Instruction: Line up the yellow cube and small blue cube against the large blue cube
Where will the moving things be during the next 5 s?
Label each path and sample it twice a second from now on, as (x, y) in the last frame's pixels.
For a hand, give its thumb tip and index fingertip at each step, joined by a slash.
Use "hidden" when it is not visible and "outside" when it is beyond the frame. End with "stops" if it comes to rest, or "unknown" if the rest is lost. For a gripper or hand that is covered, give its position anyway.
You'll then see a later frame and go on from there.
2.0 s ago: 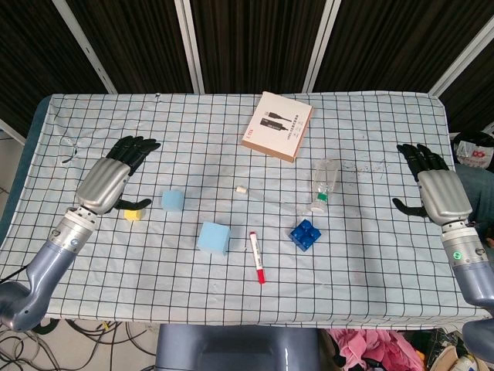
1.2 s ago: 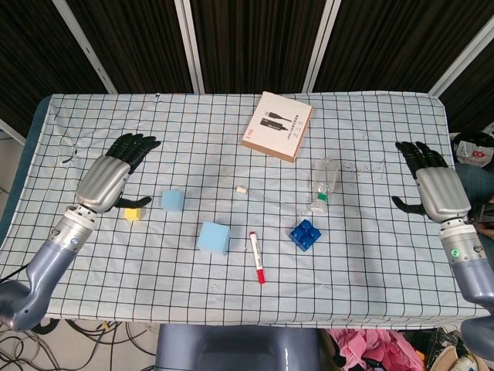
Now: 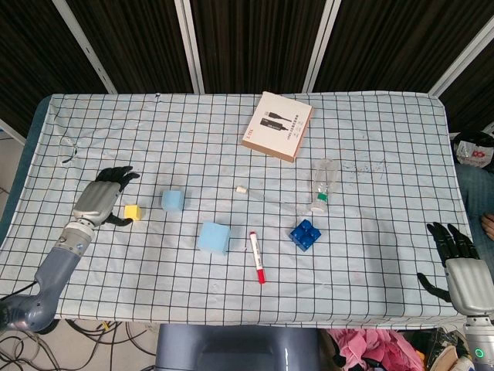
small light blue cube: (173, 201) (173, 201) (173, 201) (174, 200) (178, 205) (182, 226) (191, 231) (196, 232) stops
left robot hand: (132, 220)/(140, 176) (159, 214)/(165, 179) (171, 213)/(177, 189) (172, 210)/(177, 190) (175, 214)/(181, 194) (178, 236)/(185, 216) (188, 241)/(196, 222) (193, 243)/(202, 221) (191, 244)/(204, 209) (168, 230)/(179, 192) (137, 223)/(143, 195)

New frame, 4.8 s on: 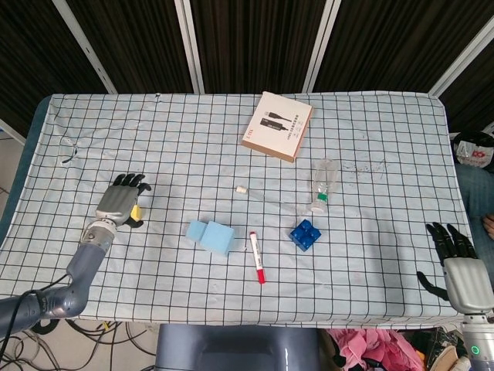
yellow cube: (133, 213) (133, 213) (134, 212) (142, 207) (170, 216) (180, 220) (180, 222) (184, 223) stops
left robot hand: (143, 223)/(151, 189) (128, 223)/(132, 203) (131, 219)/(134, 204) (140, 214)/(142, 199) (167, 222)/(172, 208) (176, 226)/(183, 213) (177, 228)/(183, 215) (181, 230)/(188, 216) stops
right robot hand: (418, 272)/(427, 224) (418, 272)/(428, 225) (420, 272)/(429, 224) (421, 272)/(430, 224) (422, 271)/(433, 224) (423, 271)/(435, 223) stops

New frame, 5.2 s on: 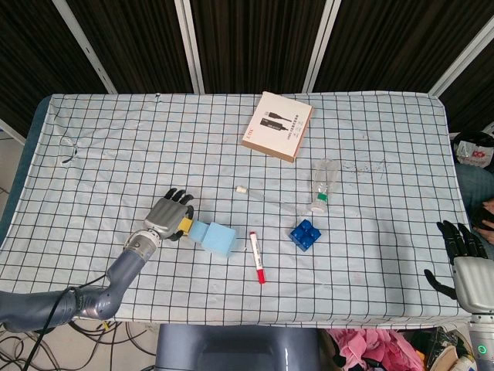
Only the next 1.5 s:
left robot hand: (183, 231)/(190, 218) (178, 235)/(191, 204) (146, 228)/(157, 187) (67, 258)/(60, 212)

